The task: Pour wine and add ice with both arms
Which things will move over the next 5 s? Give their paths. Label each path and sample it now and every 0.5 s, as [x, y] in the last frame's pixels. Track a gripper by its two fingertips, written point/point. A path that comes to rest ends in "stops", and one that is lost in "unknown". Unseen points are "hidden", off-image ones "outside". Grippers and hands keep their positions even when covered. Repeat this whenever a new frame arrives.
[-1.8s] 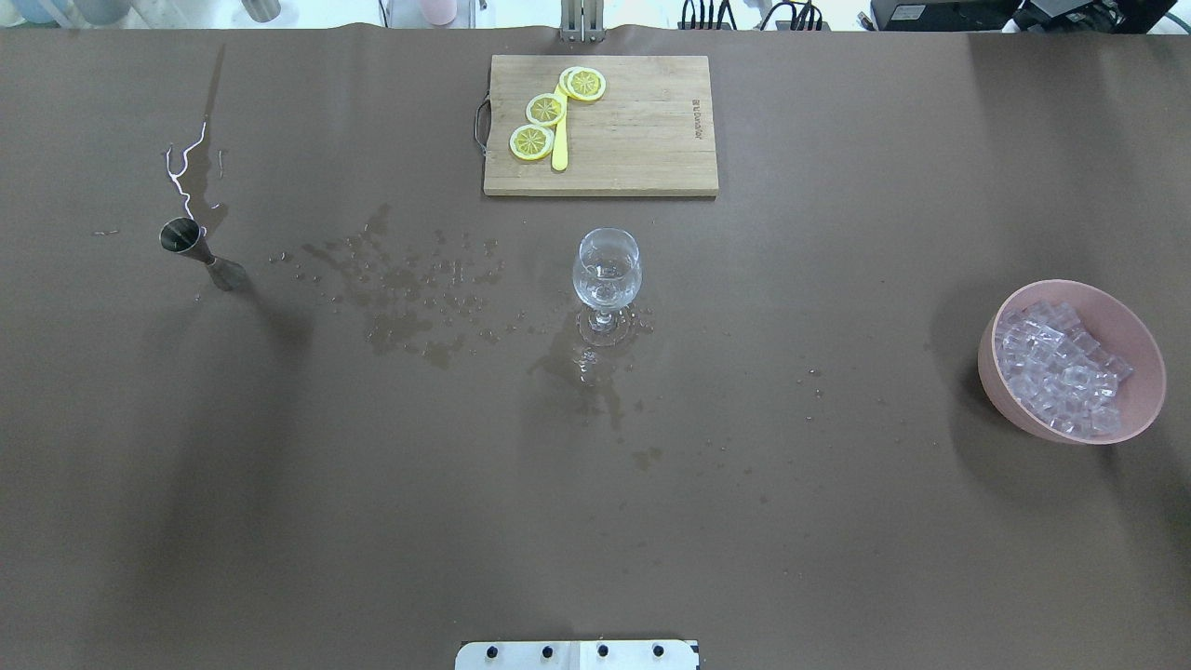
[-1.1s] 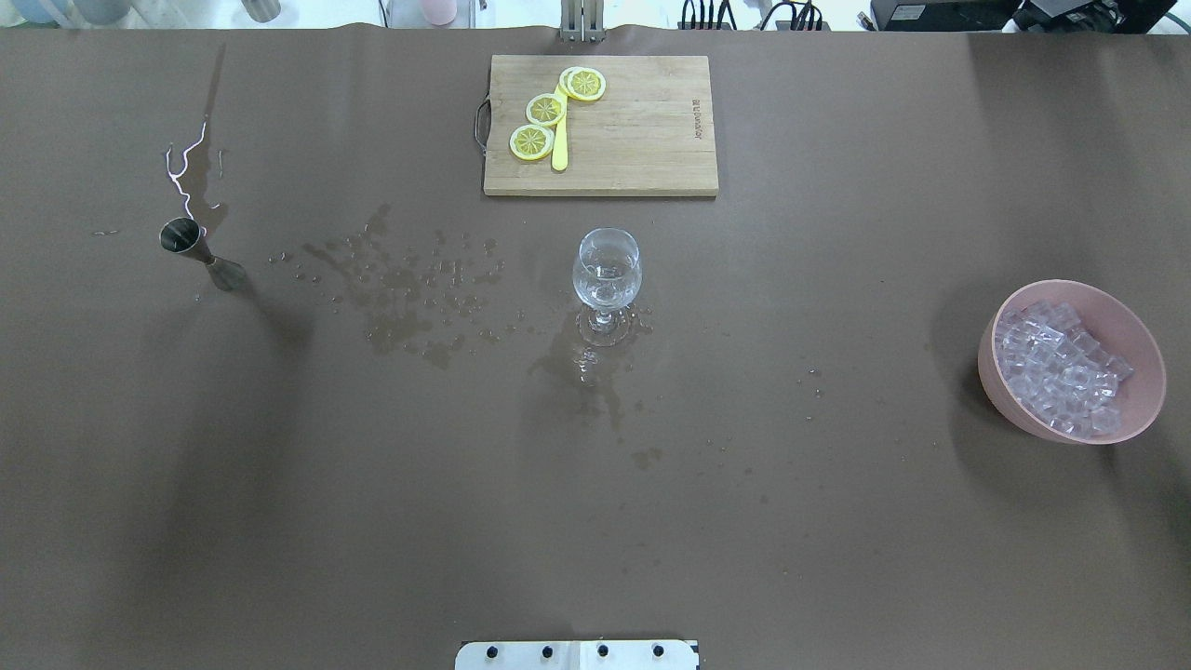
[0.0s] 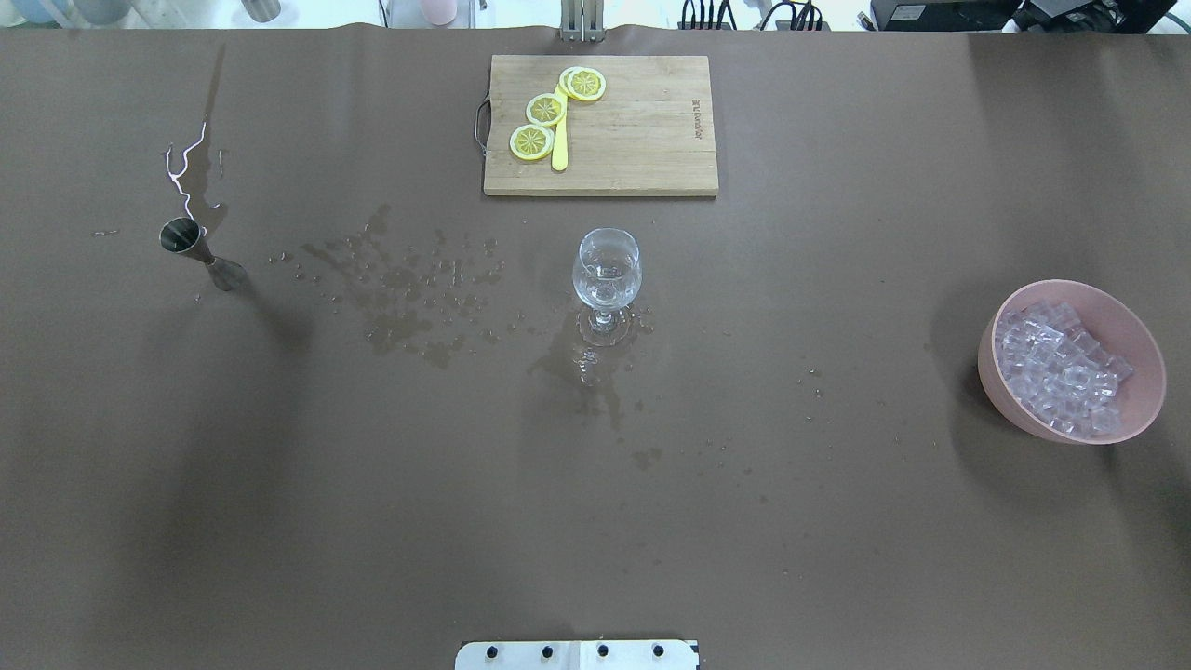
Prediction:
robot's left gripper: outside outside outside outside [37, 231]/[119, 225] [92, 280]/[173, 269] [136, 305]/[212, 290] [176, 299]/[246, 281] [171, 294]/[240, 277] [167, 266]/[236, 247] [175, 250]/[242, 232]

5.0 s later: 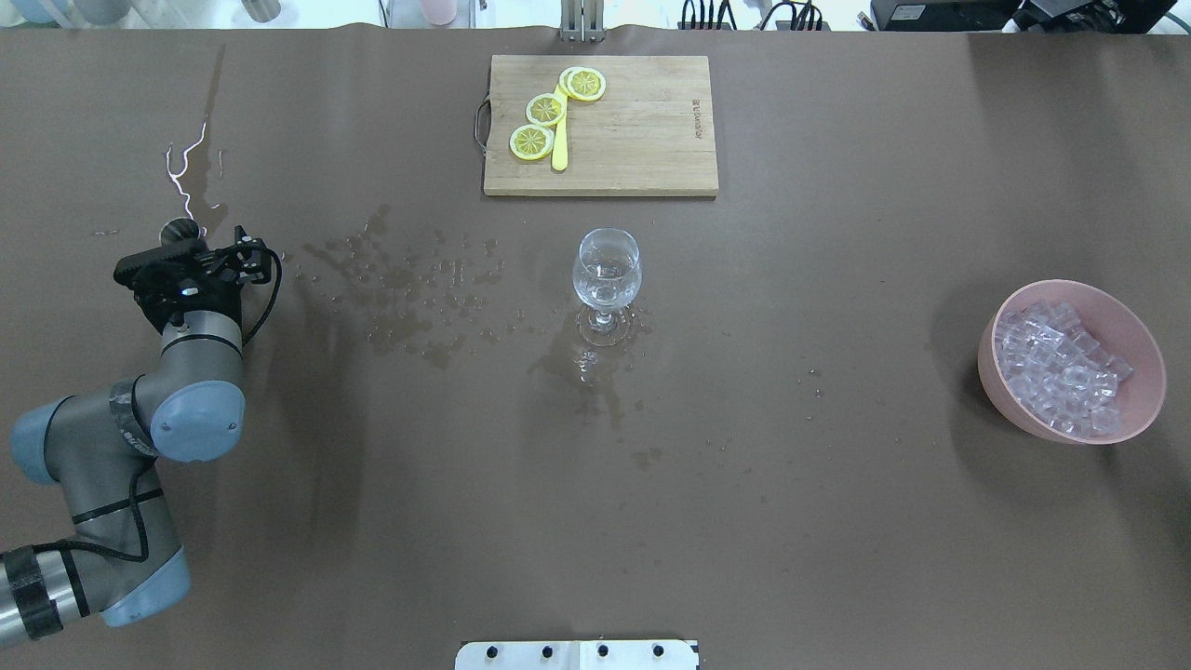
steel jigger: [205, 255] [205, 255] [199, 248] [185, 205] [230, 186] [372, 221] [514, 256] hidden hidden hidden hidden
robot's left gripper: [175, 250]/[242, 231] [174, 251]/[232, 235] [190, 241]/[214, 234] [182, 201]/[198, 197] [199, 155]/[218, 153] [375, 190]/[393, 191] [517, 264]/[534, 271] [547, 284]/[564, 292] [546, 283]/[562, 292] [564, 269]/[580, 279] [545, 263]/[560, 274]

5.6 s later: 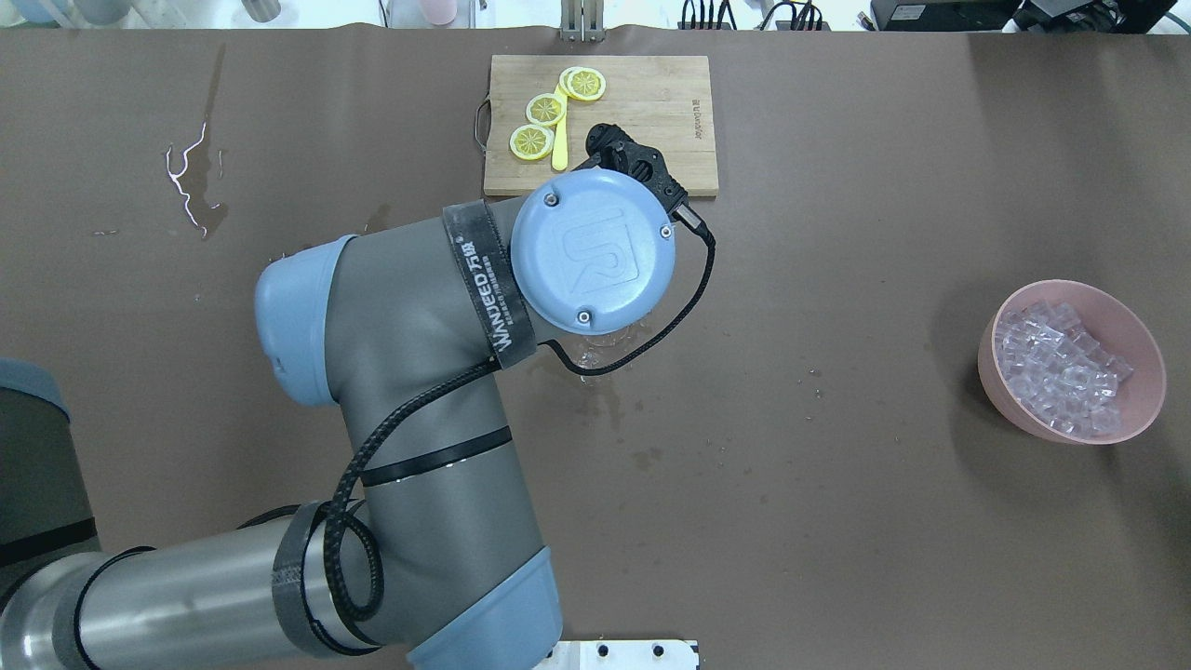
steel jigger: hidden hidden hidden hidden [529, 241] [477, 178] [349, 171] [220, 165] [164, 191] [194, 252] [219, 299]
robot's left gripper: [535, 263]/[549, 276] [522, 263]/[535, 277] [490, 262]/[503, 278] [499, 251]/[513, 265] [529, 238]/[547, 247] [483, 179]/[501, 185] [354, 138]/[372, 140] [197, 141]/[214, 138] [170, 179]/[185, 174] [205, 244]/[220, 241] [224, 279]/[239, 276]

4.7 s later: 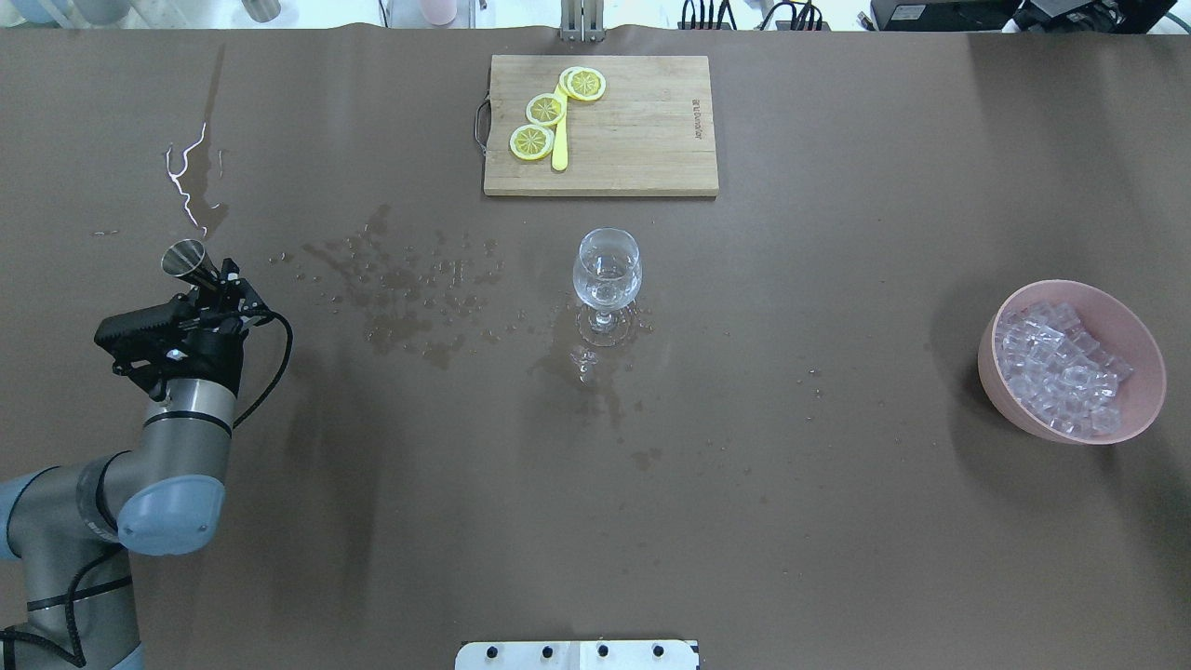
steel jigger: [210, 281] [225, 304] [229, 311] [233, 317] [242, 321] stops
robot's left gripper: [216, 265]/[231, 261] [230, 282]/[245, 279] [230, 287]/[245, 284] [230, 290]/[245, 287] [221, 294]/[254, 287] [207, 302]/[268, 290] [214, 323]/[283, 311] [188, 346]/[261, 337] [170, 356]/[246, 349] [164, 338]/[248, 338] [149, 294]/[238, 303]

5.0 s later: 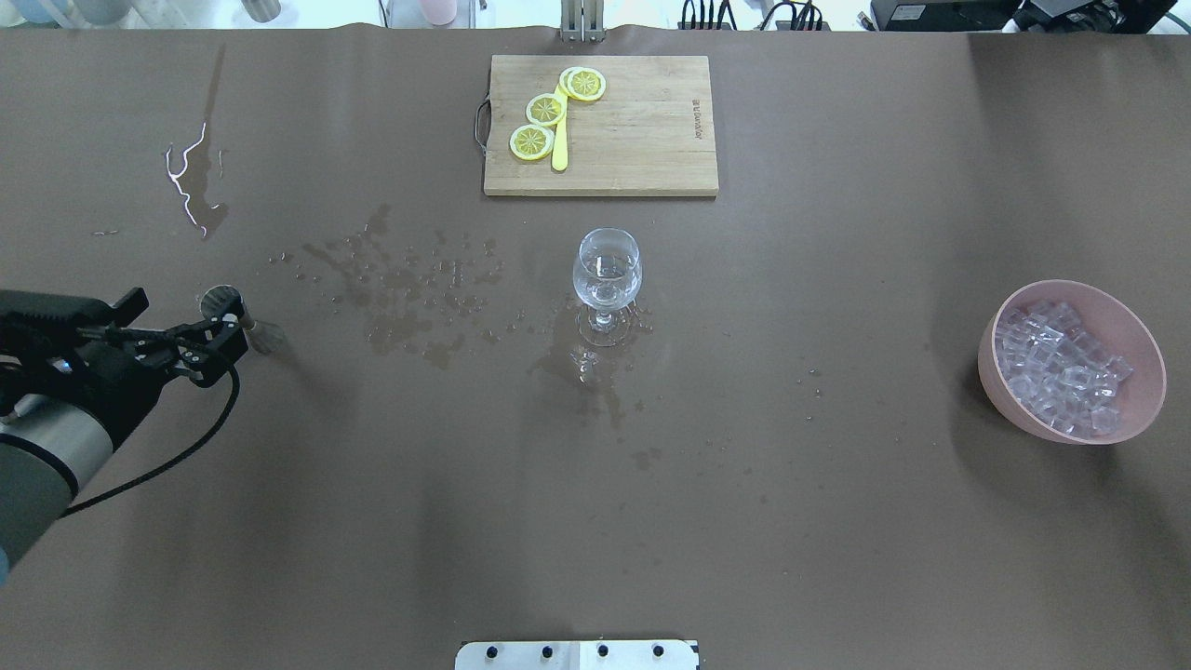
robot's left gripper: [148, 293]/[237, 302] [91, 236]/[181, 251] [45, 194]/[134, 215] [36, 181]/[123, 194] stops
robot's right gripper: outside [1185, 275]/outside [1127, 302]/[1189, 271] [1089, 343]/[1147, 306] [1074, 366]/[1125, 324] [1067, 377]/[1110, 337] [1054, 389]/[1093, 351] [1059, 390]/[1094, 355] [1063, 387]/[1094, 356] [1067, 386]/[1092, 362] [1074, 371]/[1086, 360]

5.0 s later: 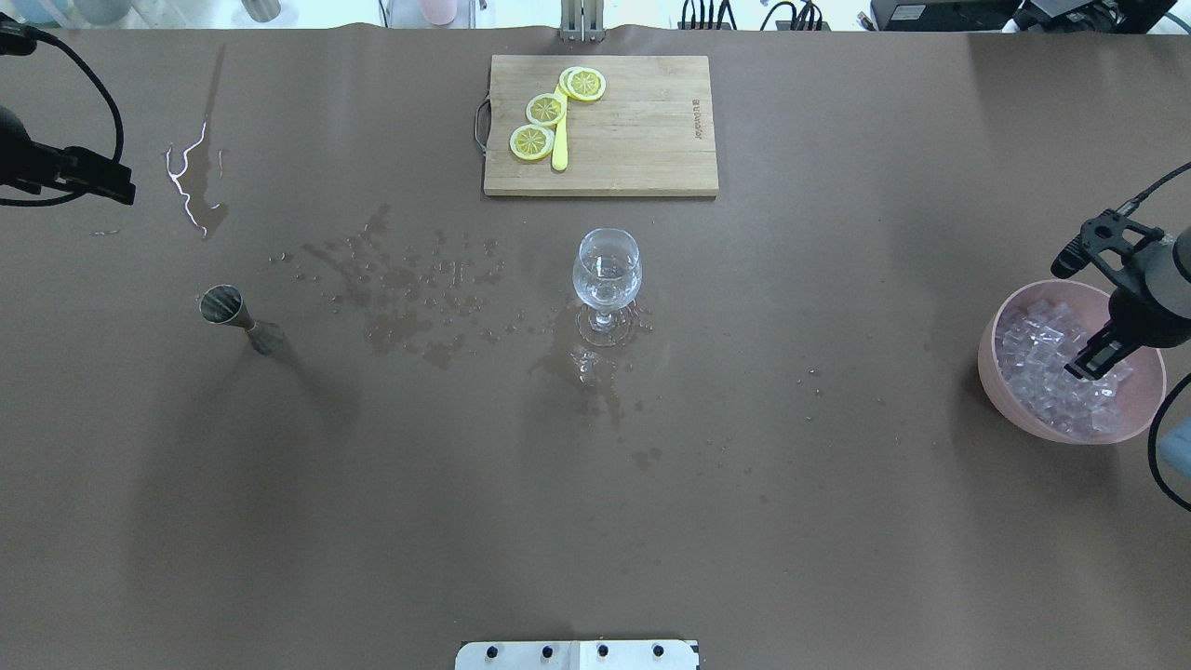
clear ice cube: [1081, 376] [1092, 319] [1105, 247] [964, 182] [800, 191] [676, 218] [633, 226] [610, 236] [608, 256] [607, 279] [607, 279]
robot's left gripper: [43, 184]/[129, 195] [42, 185]/[128, 195] [40, 185]/[126, 196] [36, 185]/[122, 195] [28, 179]/[114, 193] [29, 181]/[114, 194] [29, 184]/[113, 196] [30, 183]/[114, 195] [29, 182]/[114, 195] outside/[62, 175] outside
robot's right gripper: [1074, 371]/[1086, 360] [1090, 332]/[1102, 321] [1093, 240]/[1108, 234] [957, 161]/[975, 163] [757, 185]/[776, 189] [669, 209]/[689, 212] [619, 216]/[638, 219] [603, 228]/[622, 230] [578, 221]/[640, 229] [664, 206]/[748, 210] [917, 194]/[992, 183]

